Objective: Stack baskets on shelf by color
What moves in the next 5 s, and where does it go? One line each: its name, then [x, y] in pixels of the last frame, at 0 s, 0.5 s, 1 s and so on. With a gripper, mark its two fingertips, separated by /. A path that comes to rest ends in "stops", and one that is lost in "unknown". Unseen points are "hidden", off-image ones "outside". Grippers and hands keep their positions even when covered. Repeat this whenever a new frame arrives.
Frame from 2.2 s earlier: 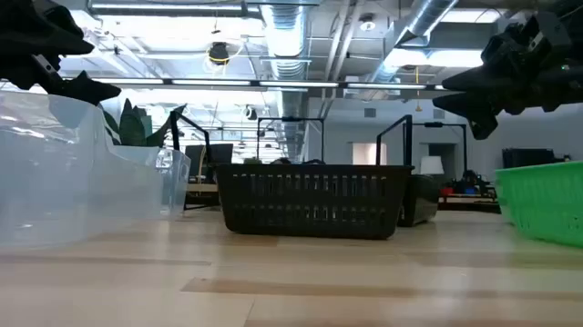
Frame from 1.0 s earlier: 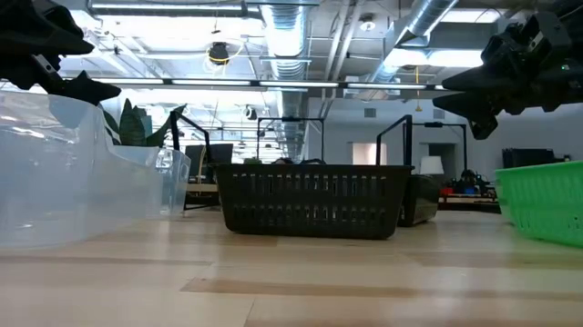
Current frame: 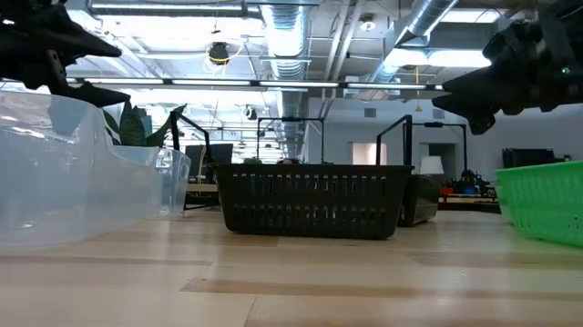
clear plastic bin: [141, 182] [141, 182] [141, 182] [141, 182] [141, 182] [141, 182] [141, 182] [141, 182] [143, 178] [145, 175] [145, 144]
clear plastic bin: [64, 171] [64, 171] [64, 171] [64, 171] [64, 171] [63, 171] [63, 171] [62, 171] [73, 166] [84, 162] [92, 159]
robot's left gripper: [129, 96]/[120, 56] [141, 48]/[134, 4] outside outside [95, 42]/[116, 6] [82, 56]/[109, 25] [82, 56]/[110, 26] [85, 56]/[112, 26] [87, 56]/[113, 26] [89, 56]/[116, 26] [92, 56]/[118, 26]
robot's right gripper: [439, 90]/[429, 104] [435, 96]/[427, 105] [430, 91]/[428, 115] outside/[404, 9] [322, 11]/[328, 29] [239, 77]/[251, 90] [188, 118]/[205, 129] [182, 128]/[206, 145] [167, 155]/[193, 173] [183, 170]/[192, 177] [177, 144]/[178, 145]

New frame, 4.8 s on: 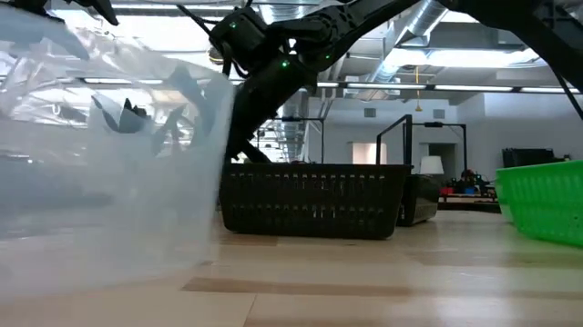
clear plastic bin: [146, 173] [143, 100] [185, 60] [295, 69] [339, 130] [347, 159] [357, 166] [362, 168] stops
robot's left gripper: [89, 56]/[116, 26] [112, 32]/outside outside outside outside outside outside outside outside outside outside
robot's right gripper: [181, 165]/[182, 166] [190, 127]/[191, 127] [253, 71]/[253, 71] [328, 81]/[328, 81] [338, 127]/[338, 127] [342, 144]/[342, 144] [345, 145]/[344, 146] [338, 114]/[338, 117] [309, 16]/[307, 31] outside outside

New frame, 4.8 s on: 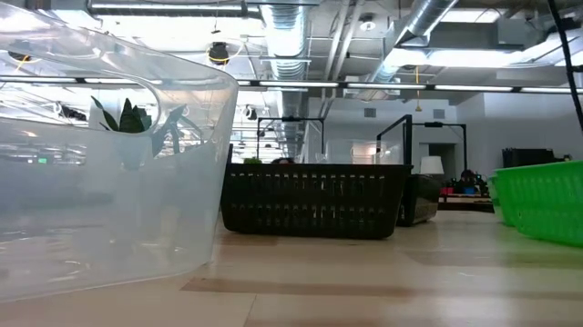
clear plastic bin: [96, 159] [96, 159] [98, 159] [99, 159] [122, 162] [171, 106] [291, 48] [331, 52] [358, 149] [364, 173] [364, 173]
black slotted basket: [312, 201] [312, 201] [312, 201] [312, 201] [329, 198] [376, 200] [400, 203] stops
robot's right gripper: outside outside [80, 19]/[99, 63] outside/[85, 41] [141, 165]/[152, 179] [242, 80]/[241, 81] outside outside outside/[566, 11] outside outside

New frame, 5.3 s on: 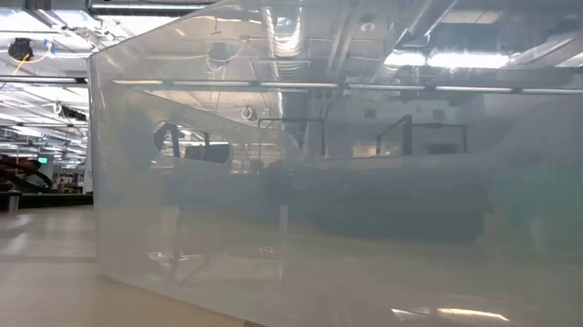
clear plastic bin: [364, 173] [364, 141] [355, 173] [355, 173] [349, 172] [310, 167] [254, 131] [252, 37] hidden hidden hidden
robot's right gripper: outside [489, 60]/outside outside [495, 107]/outside [518, 212]/outside [496, 208]/[504, 208] [403, 145]/[405, 146] [388, 12]/[388, 12] outside outside [383, 15]/[383, 15]

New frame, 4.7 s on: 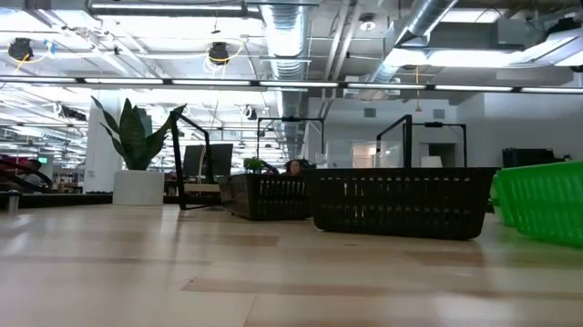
clear plastic bin: hidden [363, 29] [360, 70] [361, 105] [362, 116] [361, 126] [360, 134] [361, 135] [361, 136] [356, 132] [349, 126]
black metal-framed shelf: [291, 165] [291, 165] [291, 165] [291, 165] [291, 165] [291, 165] [291, 165] [295, 165] [299, 165] [305, 165] [305, 165]
robot's left gripper: outside outside outside [139, 3]/outside [134, 8]/outside stops
robot's right gripper: outside [383, 34]/[383, 34] [349, 80]/[349, 81] [342, 113]/[342, 113] [340, 120]/[339, 120] [344, 123]/[343, 123] [345, 123]/[341, 123] [343, 123]/[339, 122] [338, 122]/[337, 122] [328, 117]/[328, 117] [332, 113]/[332, 113]

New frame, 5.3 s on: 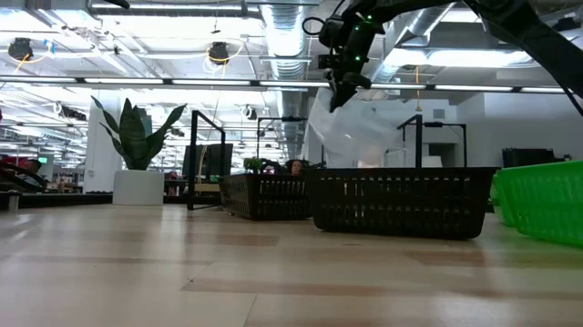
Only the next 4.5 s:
clear plastic bin: [353, 126] [317, 117] [343, 112] [369, 107] [369, 114] [365, 127] [357, 126] [355, 114] [363, 107] [366, 109]
robot's right gripper: [330, 112]/[330, 112] [311, 100]/[311, 100] [319, 82]/[319, 81] [348, 98]/[348, 98] [346, 109]/[346, 109] [338, 113]/[338, 113] [335, 112]/[335, 112] [334, 99]/[334, 99] [345, 93]/[345, 93] [343, 98]/[343, 98]

